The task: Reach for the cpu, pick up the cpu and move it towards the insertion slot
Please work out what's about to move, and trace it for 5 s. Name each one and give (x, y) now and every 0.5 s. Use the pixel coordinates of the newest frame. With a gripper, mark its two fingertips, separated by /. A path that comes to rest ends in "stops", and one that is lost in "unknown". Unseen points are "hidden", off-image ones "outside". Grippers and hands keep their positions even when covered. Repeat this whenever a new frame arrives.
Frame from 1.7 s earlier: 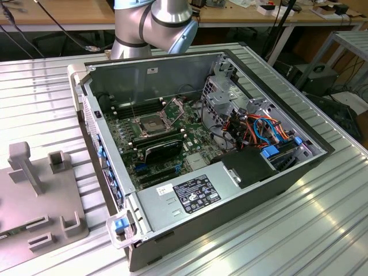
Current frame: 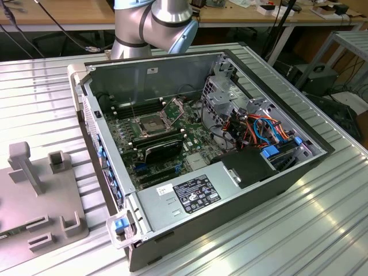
gripper: outside outside outside outside outside outside outside outside outside (4, 136)/outside (8, 135)/outside

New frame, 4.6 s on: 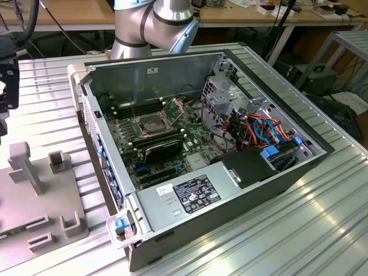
square silver CPU chip: hidden hidden hidden hidden (0, 131) (0, 130) (2, 129) (4, 128) (8, 127) (12, 127) (16, 126)
gripper: (5, 136)/outside (9, 135)/outside (13, 134)/outside (17, 133)/outside (22, 133)/outside (22, 132)/outside (22, 131)/outside (29, 129)/outside (33, 129)/outside (36, 128)/outside (39, 128)/(1, 135)

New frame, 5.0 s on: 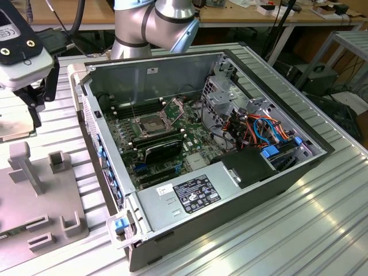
square silver CPU chip: (16, 126) (19, 125) (22, 124) (25, 124) (30, 123) (33, 123) (37, 122) (42, 121) (45, 120) (48, 120) (52, 119)
gripper: (39, 128)/(1, 135) (41, 127)/(4, 134) (45, 126)/(8, 133) (48, 126)/(11, 133) (52, 125)/(16, 132) (55, 124)/(19, 131) (59, 124)/(23, 130) (63, 123)/(28, 129) (66, 122)/(31, 129) (69, 122)/(34, 128) (72, 121)/(38, 127)

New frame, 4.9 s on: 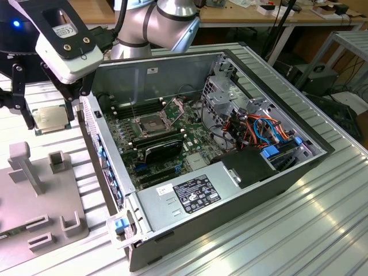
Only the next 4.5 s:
square silver CPU chip: (51, 120) (54, 119) (58, 118) (63, 117) (68, 116) (72, 116) (76, 115) (79, 114) (82, 114) (85, 113)
gripper: (71, 121)/(37, 128) (74, 121)/(41, 127) (77, 120)/(44, 126) (80, 119)/(47, 126) (85, 119)/(53, 125) (91, 117)/(59, 123) (94, 117)/(63, 123) (96, 116)/(66, 122) (99, 116)/(69, 122) (102, 115)/(72, 121)

